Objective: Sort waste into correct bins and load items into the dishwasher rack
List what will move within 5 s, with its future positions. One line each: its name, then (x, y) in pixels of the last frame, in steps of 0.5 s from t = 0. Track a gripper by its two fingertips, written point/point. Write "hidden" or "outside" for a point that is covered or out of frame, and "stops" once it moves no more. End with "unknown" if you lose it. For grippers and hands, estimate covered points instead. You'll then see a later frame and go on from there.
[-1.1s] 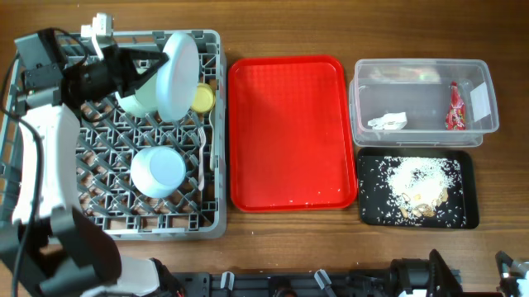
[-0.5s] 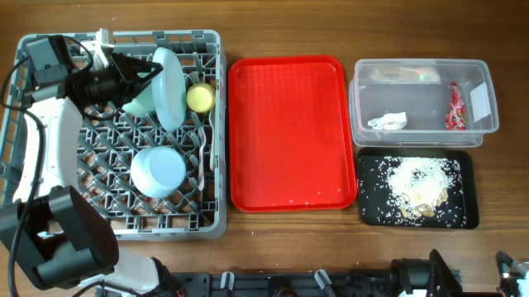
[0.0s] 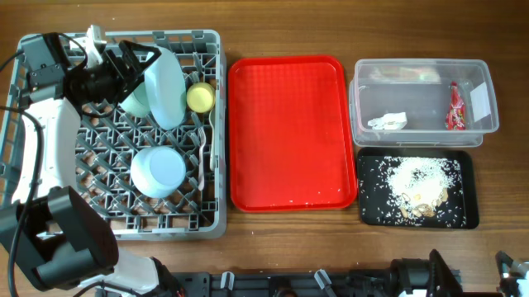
light blue plate: (165, 87) (165, 87) (165, 87) (153, 91) (144, 93) stops
robot's left gripper: (144, 75)/(159, 53) (117, 59)/(142, 40) (145, 59)/(150, 55) (165, 58)/(166, 57) (128, 57)/(164, 49) stops
robot's right gripper: (433, 251)/(497, 254) (433, 251)/(497, 254) (433, 251)/(497, 254) (433, 251)/(497, 254) (433, 251)/(497, 254) (433, 251)/(497, 254) (407, 167)/(482, 139) (367, 161)/(419, 139) (369, 155)/(413, 147) stops

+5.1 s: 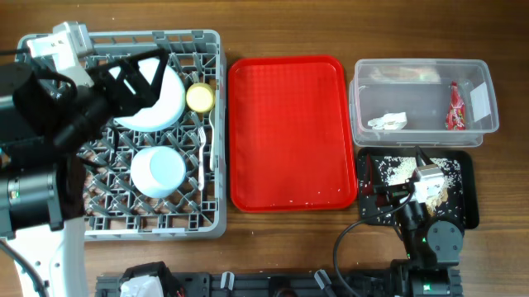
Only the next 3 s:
robot's left gripper: (129, 62)/(165, 54) (119, 140)/(171, 162) (158, 171)/(197, 183) (145, 144)/(187, 158) (133, 152)/(171, 149) (129, 158)/(173, 155) (129, 158)/(174, 156)

